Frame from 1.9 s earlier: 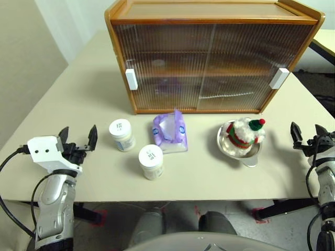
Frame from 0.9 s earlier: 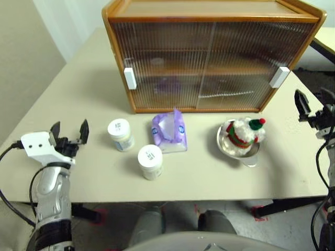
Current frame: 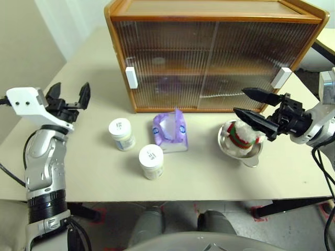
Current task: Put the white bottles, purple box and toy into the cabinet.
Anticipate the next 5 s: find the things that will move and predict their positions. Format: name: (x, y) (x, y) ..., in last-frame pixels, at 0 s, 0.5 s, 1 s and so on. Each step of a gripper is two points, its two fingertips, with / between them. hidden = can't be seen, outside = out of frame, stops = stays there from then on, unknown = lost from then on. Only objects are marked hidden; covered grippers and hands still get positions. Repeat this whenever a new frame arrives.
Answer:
ribbed glass sliding door: (165, 62) (165, 62) (165, 62) (165, 62) (165, 62) (168, 62) (173, 62) (186, 61) (200, 61) (213, 61) (217, 60)
white bottle: (122, 134) (122, 134) (122, 134) (122, 134) (122, 134) (122, 134) (122, 134) (120, 135) (119, 135) (118, 135) (112, 137)
white bottle: (152, 162) (152, 162) (152, 162) (152, 161) (152, 161) (152, 161) (152, 161) (150, 161) (149, 162) (149, 162) (144, 162)
left gripper: (60, 82)/(88, 82) (105, 84)/(108, 85) (112, 75)/(116, 76) (117, 77)/(120, 77) (122, 78)/(125, 79) (128, 79)/(131, 80) (131, 77)/(134, 78) (144, 74)/(147, 75) (157, 74)/(160, 75) (169, 75)/(172, 76) (179, 75)/(182, 76)
right gripper: (233, 109)/(242, 90) (228, 109)/(237, 91) (227, 109)/(236, 91) (227, 108)/(236, 90) (227, 108)/(236, 90) (227, 105)/(237, 87) (231, 97)/(242, 79) (233, 95)/(244, 76) (233, 95)/(245, 76) (234, 96)/(245, 77) (235, 97)/(246, 78)

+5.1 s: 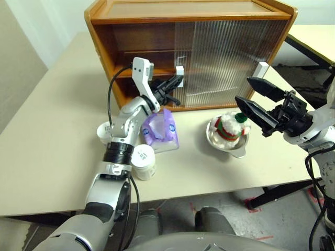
ribbed glass sliding door: (217, 60) (217, 60) (219, 60) (219, 60) (222, 60) (224, 60) (224, 60) (226, 60) (234, 61) (241, 62) (241, 62)
white bottle: (110, 138) (110, 138) (111, 138) (111, 138) (110, 138) (110, 138) (110, 138) (113, 137) (118, 135) (121, 134) (120, 133)
white bottle: (143, 162) (143, 162) (143, 162) (143, 162) (143, 162) (143, 162) (143, 162) (145, 162) (148, 161) stops
left gripper: (180, 75)/(183, 76) (181, 70)/(184, 72) (171, 75)/(174, 76) (173, 73)/(176, 74) (175, 72)/(179, 74) (177, 71)/(181, 73) (163, 54)/(167, 55) (130, 66)/(147, 76) (110, 93)/(126, 107) (107, 109)/(122, 125) (114, 119)/(126, 134)
right gripper: (235, 97)/(247, 78) (236, 94)/(247, 75) (234, 93)/(247, 74) (235, 94)/(247, 74) (235, 93)/(247, 75) (235, 94)/(247, 76) (234, 93)/(245, 75) (230, 93)/(240, 74) (223, 92)/(231, 73) (219, 92)/(227, 73) (218, 92)/(226, 73)

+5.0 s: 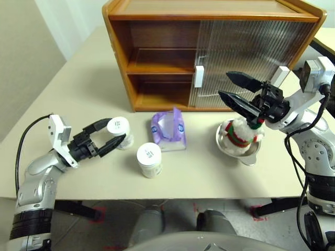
ribbed glass sliding door: (241, 62) (241, 62) (240, 61) (236, 61) (235, 61) (234, 61) (232, 61) (230, 61) stops
white bottle: (120, 133) (121, 133) (120, 133) (117, 134) (117, 134) (121, 127) (128, 115) (136, 103) (141, 97) (144, 93) (146, 90)
left gripper: (114, 119)/(126, 134) (115, 123)/(129, 139) (116, 122)/(131, 138) (112, 130)/(126, 144) (112, 129)/(127, 142) (117, 121)/(132, 133) (124, 110)/(139, 120) (132, 98)/(146, 106) (137, 94)/(150, 100) (139, 91)/(153, 95) (141, 89)/(155, 92)

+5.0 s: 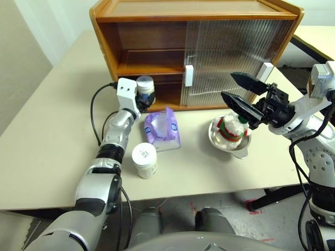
left gripper: (141, 89)/(155, 92) (140, 90)/(154, 92) (139, 90)/(154, 93) (135, 90)/(155, 93) (132, 89)/(155, 93) (132, 91)/(150, 94) (135, 93)/(141, 94) (134, 92)/(137, 93) (134, 91)/(138, 91) stops

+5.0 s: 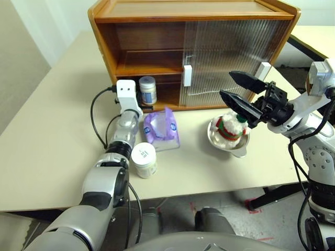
white bottle: (148, 90) (152, 90) (155, 89) (159, 89) (160, 89) (162, 89) (163, 89) stops
white bottle: (144, 161) (146, 159) (148, 158) (152, 159) (150, 159) (149, 160) (148, 160) stops
left gripper: (136, 89)/(139, 89) (139, 88)/(143, 89) (143, 88)/(147, 88) (147, 88)/(151, 88) (148, 87)/(151, 87) (149, 87)/(153, 87) (149, 87)/(153, 88) (140, 88)/(145, 89) (132, 86)/(144, 92) (125, 85)/(142, 95) (124, 104)/(137, 121)
right gripper: (219, 91)/(229, 72) (219, 91)/(229, 72) (219, 92)/(229, 73) (219, 91)/(228, 72) (218, 90)/(228, 72) (218, 90)/(228, 72) (218, 91)/(227, 72) (215, 92)/(223, 74) (212, 92)/(221, 73) (210, 91)/(218, 73) (208, 90)/(216, 72)

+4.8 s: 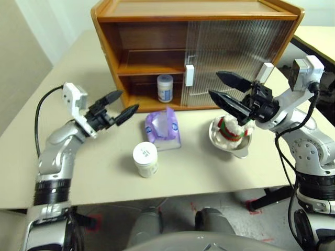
white bottle: (146, 159) (146, 160) (147, 161) (145, 162) (144, 162) (144, 162) (144, 162) (140, 139) (136, 115) (139, 101) (139, 94)
left gripper: (123, 90)/(139, 105) (126, 123)/(133, 146) (130, 150)/(130, 180) (139, 149)/(139, 178) (144, 150)/(145, 179) (147, 149)/(148, 178) (148, 148)/(151, 174) (142, 126)/(149, 148) (136, 105)/(147, 122) (135, 95)/(149, 104) (135, 90)/(150, 94)

